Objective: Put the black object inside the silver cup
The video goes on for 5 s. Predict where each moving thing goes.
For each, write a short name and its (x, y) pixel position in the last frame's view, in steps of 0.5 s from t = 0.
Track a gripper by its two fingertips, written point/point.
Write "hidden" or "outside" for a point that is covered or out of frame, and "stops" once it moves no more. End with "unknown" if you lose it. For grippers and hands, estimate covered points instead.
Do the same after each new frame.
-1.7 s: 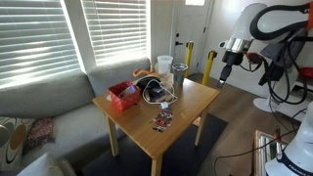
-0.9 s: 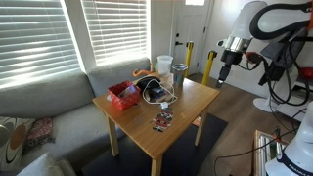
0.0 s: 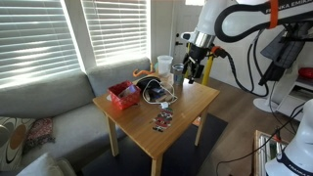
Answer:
gripper: (184, 74)/(190, 83) (179, 75)/(187, 84) (172, 84)/(183, 92) (164, 87)/(176, 95) (160, 87)/(170, 94) (155, 90)/(163, 96) (156, 93)/(160, 96) (156, 93)/(160, 96) (155, 91)/(162, 96) stops

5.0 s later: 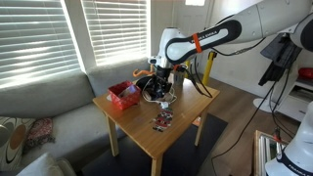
small black object: hidden hidden hidden (155, 93) (155, 87) (160, 74) (175, 53) (181, 55) (180, 62) (179, 66) hidden
gripper: (156, 92)/(162, 97) (155, 92)/(160, 96) (155, 93)/(158, 97) (155, 95)/(158, 97) (153, 89)/(156, 92) (156, 74)/(159, 77) (170, 52)/(171, 55) (179, 51)/(179, 54) (176, 59)/(175, 62) (174, 66)/(174, 69) (175, 63)/(175, 67)

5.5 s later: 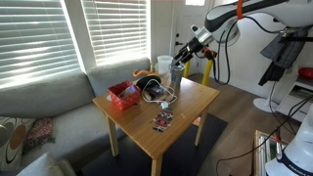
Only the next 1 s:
gripper: (175, 60)/(176, 65) (189, 62)/(190, 67) (207, 61)/(205, 65)

